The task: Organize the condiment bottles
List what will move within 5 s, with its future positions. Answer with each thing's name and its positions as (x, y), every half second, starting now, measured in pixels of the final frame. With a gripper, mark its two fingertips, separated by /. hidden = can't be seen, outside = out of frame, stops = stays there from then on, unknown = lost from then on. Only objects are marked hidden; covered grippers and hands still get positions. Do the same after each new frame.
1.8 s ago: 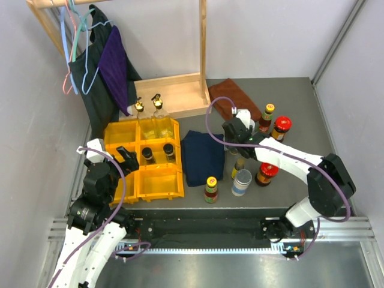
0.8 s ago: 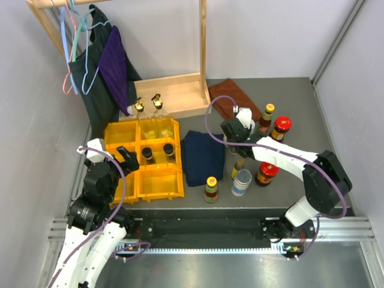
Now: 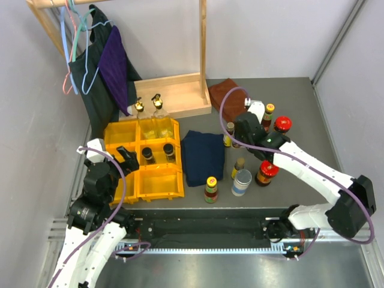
black-capped spice jar: (238, 140) (220, 136) hidden (159, 146) (158, 151) hidden hidden hidden hidden hidden (159, 155)
robot's left gripper: (113, 160)/(134, 152) (113, 160)/(133, 152) (110, 161)/(130, 151) (107, 161)/(127, 151) (106, 162)/(126, 151) (97, 166)/(115, 153) (96, 167)/(115, 153) (96, 167)/(114, 153) (96, 167)/(114, 153) (104, 161)/(123, 152) (135, 149)/(154, 150)
robot's right gripper: (236, 135)/(246, 135) (219, 130)/(228, 128) (177, 132)/(185, 126) (154, 143)/(162, 137) (152, 149)/(159, 143) (154, 154)/(161, 148) (156, 156)/(162, 150) (154, 157)/(163, 149) (151, 156)/(162, 147) (156, 146)/(176, 131) (202, 143)/(225, 133)

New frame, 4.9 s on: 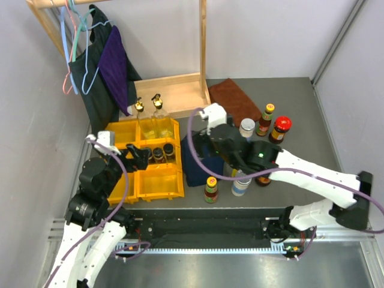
yellow-capped sauce bottle: (211, 190) (211, 190) (211, 190) (211, 190) (211, 190) (211, 190) (208, 189) (187, 184) (161, 178) (154, 176) hidden
robot's left gripper: (129, 149)/(149, 149) (163, 159)/(175, 169) (176, 170)/(185, 181) (196, 176)/(208, 193) (202, 174)/(217, 191) (208, 178)/(217, 189) (208, 179)/(213, 185) (180, 161)/(188, 164) (145, 164)/(154, 163) (137, 168)/(145, 165) (138, 167)/(146, 166)
robot's right gripper: (196, 144)/(218, 132) (231, 142)/(255, 134) (238, 143)/(262, 137) stops

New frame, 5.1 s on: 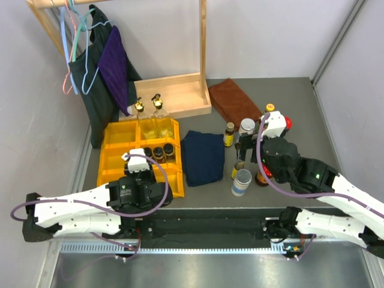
yellow-capped sauce bottle: (265, 120) (265, 120) (265, 120) (265, 120) hidden (265, 120) (265, 120) (265, 120) (266, 120) (268, 110) (252, 110)
robot's left gripper: (140, 167)/(148, 166) (142, 168)/(150, 167) (133, 168)/(156, 163) (137, 156)/(161, 155) (139, 143)/(163, 143) (129, 140)/(152, 136) (121, 144)/(143, 139) (119, 145)/(142, 139) (118, 146)/(140, 140) (117, 148)/(139, 142) (116, 149)/(138, 142)
robot's right gripper: (237, 143)/(262, 138) (237, 143)/(262, 138) (236, 144)/(261, 139) (236, 142)/(260, 139) (243, 140)/(266, 140) (257, 125)/(278, 130) (261, 108)/(278, 113) (261, 107)/(274, 110) (266, 108)/(272, 110) (274, 95)/(281, 97) (269, 90)/(276, 90)

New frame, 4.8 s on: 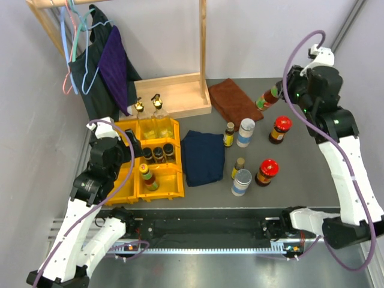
yellow-capped sauce bottle: (270, 97) (232, 125) (196, 154) (172, 176) (168, 176) stops
robot's left gripper: (116, 148)/(138, 142) (116, 149)/(138, 142) (117, 150)/(138, 143) (115, 151)/(137, 143) (111, 152)/(133, 143) (109, 155)/(131, 146) (111, 154)/(133, 146) (116, 153)/(137, 145) (135, 139)/(154, 140) (159, 133)/(173, 138) (209, 145)/(225, 158)
robot's right gripper: (280, 84)/(288, 85) (242, 104)/(248, 102) (193, 145)/(198, 140) (167, 166)/(171, 159) (162, 166)/(166, 160) (160, 168)/(164, 162) (162, 169)/(166, 163) (157, 171)/(172, 154) (173, 153)/(195, 141) (226, 161)/(249, 157) (247, 156)/(272, 156)

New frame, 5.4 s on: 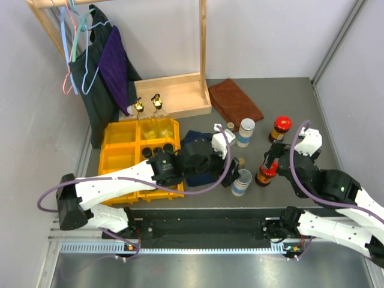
white jar with blue label: (241, 182) (241, 182) (241, 182) (236, 180) (229, 176) (222, 173) hidden hidden hidden hidden hidden
robot's left gripper: (224, 159)/(240, 175) (228, 168)/(246, 184) (233, 171)/(250, 185) (233, 170)/(250, 183) (233, 173)/(244, 182) (208, 158)/(221, 166) (173, 129)/(190, 132) (136, 123)/(152, 120) (111, 135)/(126, 129) (108, 131)/(119, 123) (106, 133)/(117, 125)
robot's right gripper: (267, 153)/(292, 158) (269, 156)/(293, 161) (272, 158)/(296, 163) (271, 160)/(296, 165) (271, 160)/(296, 165) (270, 160)/(294, 165) (269, 159)/(293, 164) (268, 159)/(293, 163) (268, 159)/(292, 163) (267, 159)/(291, 163) (263, 158)/(287, 162)

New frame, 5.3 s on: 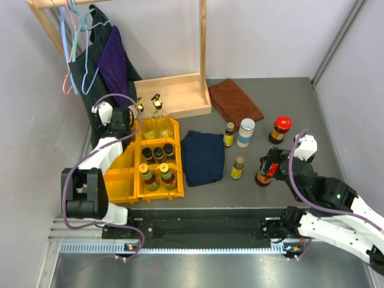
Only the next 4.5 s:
robot's left gripper: (108, 136)/(118, 129) (103, 138)/(120, 125) (101, 132)/(120, 119) (106, 138)/(125, 126) (100, 121)/(121, 109) (99, 127)/(121, 118) (98, 147)/(120, 137) (97, 152)/(118, 141) (95, 155)/(116, 144) (97, 157)/(117, 145)
robot's right gripper: (262, 158)/(286, 161) (262, 158)/(285, 161) (262, 159)/(286, 161) (266, 152)/(290, 155) (256, 147)/(281, 148) (257, 131)/(282, 135) (241, 117)/(264, 118) (236, 119)/(257, 120) (240, 128)/(254, 129) (245, 128)/(258, 129)

